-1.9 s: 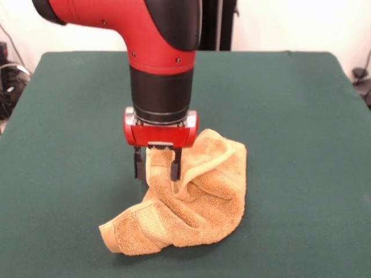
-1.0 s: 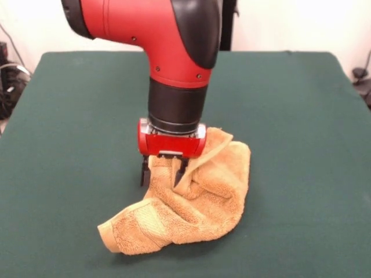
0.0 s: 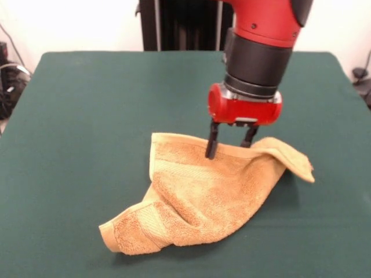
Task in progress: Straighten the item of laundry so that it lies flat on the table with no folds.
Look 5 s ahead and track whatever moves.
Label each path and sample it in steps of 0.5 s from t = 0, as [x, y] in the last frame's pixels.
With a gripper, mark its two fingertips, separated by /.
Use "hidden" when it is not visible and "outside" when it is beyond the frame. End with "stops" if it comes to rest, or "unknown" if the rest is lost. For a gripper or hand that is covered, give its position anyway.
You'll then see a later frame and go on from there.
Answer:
gripper: [241, 157]/[218, 156] [242, 157]/[218, 156] [244, 157]/[220, 156] [271, 151]/[249, 151] [327, 154]/[305, 155] [333, 158]/[311, 159] [266, 120]/[238, 118] [204, 82]/[174, 77] [198, 80]/[167, 75] [210, 85]/[180, 81] [204, 97]/[174, 93]

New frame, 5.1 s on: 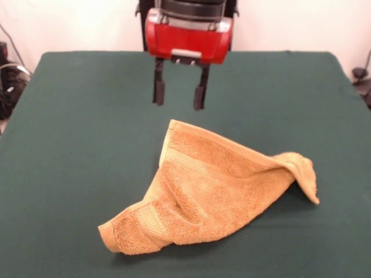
gripper: [196, 105]/[167, 101] [185, 123]/[158, 119] [188, 134]/[163, 130] [191, 142]/[167, 139] [191, 147]/[168, 144] [191, 156]/[169, 153] [192, 158]/[170, 155] [192, 160]/[169, 157] [188, 149]/[165, 146] [187, 137]/[163, 133] [188, 136]/[163, 132]

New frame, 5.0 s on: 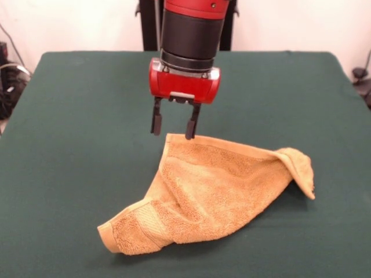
gripper: [188, 136]/[163, 132] [188, 136]/[163, 133] [189, 115]/[163, 112] [188, 73]/[158, 69] [182, 60]/[148, 55] [179, 57]/[144, 52] [187, 11]/[152, 6] outside outside [176, 33]/[149, 29] [181, 71]/[157, 67]

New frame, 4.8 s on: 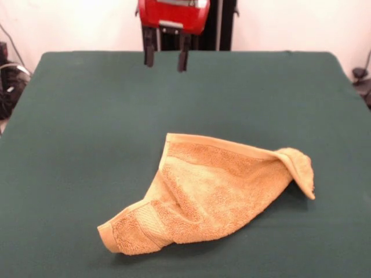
gripper: [177, 62]/[152, 58] [183, 76]/[160, 73] [185, 86]/[164, 83] [186, 88]/[166, 86] [187, 86]/[166, 84] [185, 81]/[163, 79] [186, 88]/[165, 85] [185, 101]/[165, 100] [185, 108]/[166, 108] stops

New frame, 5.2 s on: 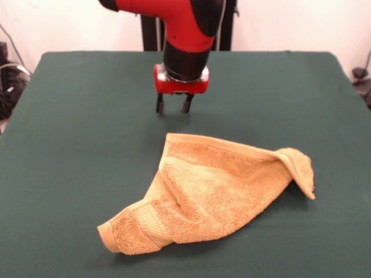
gripper: [184, 110]/[165, 111] [184, 111]/[165, 112] [184, 111]/[165, 112] [184, 111]/[165, 112] [185, 116]/[165, 117] [187, 123]/[163, 123] [183, 134]/[158, 134] [183, 154]/[160, 155] [186, 171]/[163, 172] stops

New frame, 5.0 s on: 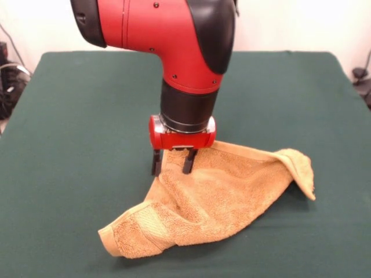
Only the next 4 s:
gripper: [186, 172]/[163, 173] [186, 172]/[163, 173] [187, 169]/[164, 169] [189, 156]/[166, 156] [191, 153]/[166, 153] [191, 153]/[167, 154] [193, 164]/[171, 165] [193, 168]/[171, 169] [193, 168]/[171, 169]

